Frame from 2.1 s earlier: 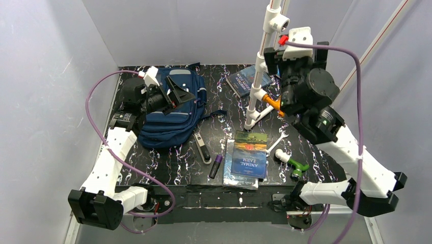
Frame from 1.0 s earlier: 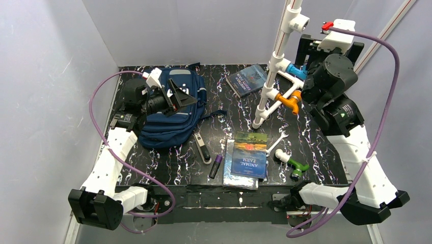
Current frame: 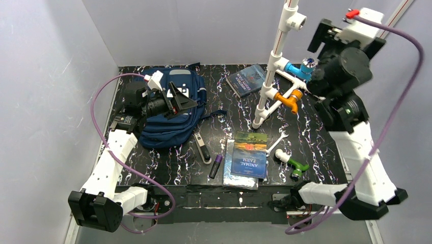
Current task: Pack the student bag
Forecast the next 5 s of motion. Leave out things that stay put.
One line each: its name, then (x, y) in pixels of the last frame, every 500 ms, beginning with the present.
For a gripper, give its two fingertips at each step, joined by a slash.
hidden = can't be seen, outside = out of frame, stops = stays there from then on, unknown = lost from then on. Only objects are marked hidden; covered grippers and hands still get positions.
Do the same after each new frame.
white pipe frame with blue and orange taps: (285, 84) (285, 84) (285, 84) (288, 87) (291, 90) (286, 87) (281, 85) stops
left gripper: (198, 104)/(191, 109) (199, 107)/(191, 112) (211, 89)/(205, 94) (226, 72)/(220, 77) (230, 72)/(225, 77) (226, 70)/(221, 76) (225, 68)/(219, 74) (226, 71)/(219, 77) (225, 71)/(218, 77) (229, 69)/(222, 74) (232, 67)/(224, 73)
right gripper: (321, 23)/(382, 42) (319, 35)/(350, 45) (301, 60)/(312, 67) (273, 65)/(281, 73) (261, 63)/(271, 71) (253, 67)/(263, 72) (248, 61)/(260, 67) (254, 60)/(266, 66) (275, 58)/(284, 66) (284, 68)/(291, 76) (285, 78)/(291, 87)

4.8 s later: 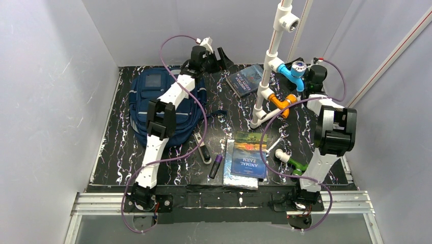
Nineteen Eighty-Four book: (247, 80) (247, 80) (247, 80) (248, 80) (248, 82) (247, 86) (249, 90) (250, 89) (255, 87) (263, 86) (274, 94)
left gripper: (234, 64)/(226, 69) (229, 71)/(222, 77) (230, 65)/(224, 73) (231, 74)/(225, 81) (230, 78)/(226, 85) (231, 77)/(226, 84) (234, 80)/(228, 86) (236, 80)/(228, 86) (236, 79)/(229, 86) (236, 73)/(225, 83) (233, 75)/(220, 85)
right gripper: (286, 75)/(292, 84) (285, 82)/(290, 91) (283, 84)/(287, 93) (282, 84)/(287, 93) (279, 85)/(285, 94) (274, 86)/(279, 96) (266, 87)/(270, 97) (262, 90)/(265, 99) (265, 89)/(267, 96) (273, 86)/(275, 93) (282, 91)/(284, 97)

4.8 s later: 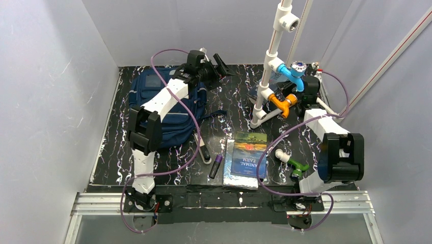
Nineteen Eighty-Four book: (269, 90) (281, 99) (292, 109) (302, 119) (295, 145) (251, 150) (225, 153) (201, 135) (187, 111) (202, 109) (207, 117)
left gripper: (234, 73)/(221, 84) (231, 78)/(219, 86) (227, 82)/(216, 88) (223, 87)/(213, 92) (221, 102)/(213, 105) (207, 106)/(199, 112) (176, 107)/(172, 118) (161, 110)/(157, 126) (167, 113)/(159, 132) (198, 120)/(187, 130) (207, 127)/(197, 131)
right gripper: (278, 87)/(280, 94) (288, 96)/(290, 103) (298, 106)/(300, 112) (306, 117)/(309, 122) (291, 140)/(296, 145) (260, 143)/(266, 146) (230, 144)/(236, 145) (205, 129)/(210, 130) (193, 108)/(198, 111) (213, 107)/(219, 111) (222, 116)/(229, 119)

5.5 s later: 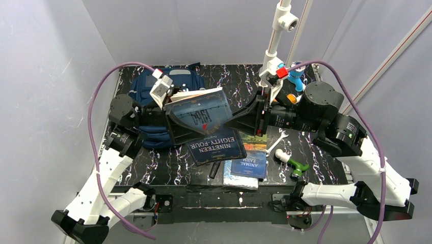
Nineteen Eighty-Four book: (206, 127) (212, 119) (217, 114) (218, 112) (218, 110) (222, 105) (222, 102) (223, 103) (194, 107) (147, 127) (132, 138)
left gripper: (206, 133)/(198, 135) (210, 122)/(202, 125) (213, 112)/(205, 116) (213, 107)/(205, 112) (211, 101)/(203, 107) (208, 97)/(201, 103) (208, 97)/(201, 103) (212, 99)/(205, 105) (191, 106)/(186, 112) (151, 123)/(147, 128) (138, 131)/(134, 137)
right gripper: (223, 124)/(230, 127) (229, 117)/(235, 121) (232, 111)/(238, 115) (229, 107)/(236, 112) (223, 103)/(230, 108) (228, 96)/(234, 101) (229, 92)/(236, 98) (229, 94)/(236, 100) (216, 102)/(227, 113) (187, 133)/(200, 144) (171, 144)/(181, 150)

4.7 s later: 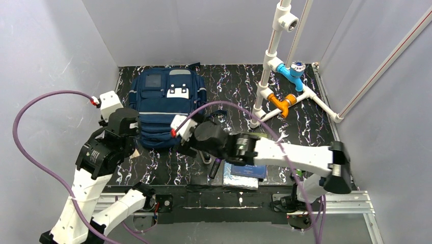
Nineteen Eighty-Four book: (131, 136) (132, 139) (135, 139) (141, 127) (148, 114) (156, 100) hidden (181, 90) (170, 86) hidden hidden
navy blue backpack: (168, 107) (168, 107) (168, 107) (169, 104) (169, 102) (171, 98) (173, 93) (175, 95) (177, 98) (182, 96) (183, 96)
left gripper: (137, 130)/(134, 135) (138, 132)/(134, 137) (140, 133)/(136, 138) (144, 126)/(141, 131) (149, 114)/(147, 118) (157, 97)/(156, 102) (168, 80)/(165, 86) (178, 88)/(164, 103) (181, 118)/(168, 129) (207, 137)/(196, 145) (223, 139)/(213, 146)
right gripper: (175, 148)/(188, 156) (169, 141)/(177, 147) (164, 133)/(169, 138) (173, 107)/(177, 111) (178, 91)/(181, 94) (178, 83)/(182, 86) (179, 78)/(183, 81) (182, 79)/(186, 82) (181, 86)/(185, 89) (186, 104)/(197, 117) (223, 122)/(233, 137)

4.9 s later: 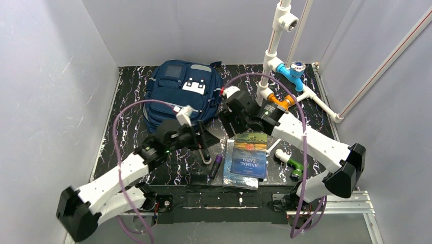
Animal Farm book: (249, 155) (249, 155) (249, 155) (250, 155) (251, 155) (252, 155) (248, 154) (234, 149) (229, 152) (232, 159) (231, 161)
left gripper: (220, 140)/(210, 147) (240, 132)/(232, 139) (242, 131)/(235, 138) (244, 132)/(236, 140) (245, 134)/(238, 140) (245, 135)/(239, 141) (242, 136)/(237, 141) (228, 133)/(224, 137) (222, 138)/(218, 141) (223, 148)/(219, 150) (221, 152)/(217, 153)
right gripper: (221, 120)/(231, 136) (237, 136)/(244, 145) (236, 141)/(244, 149) (236, 142)/(244, 150) (236, 142)/(244, 150) (237, 142)/(244, 150) (237, 147)/(244, 157) (234, 150)/(240, 160) stops

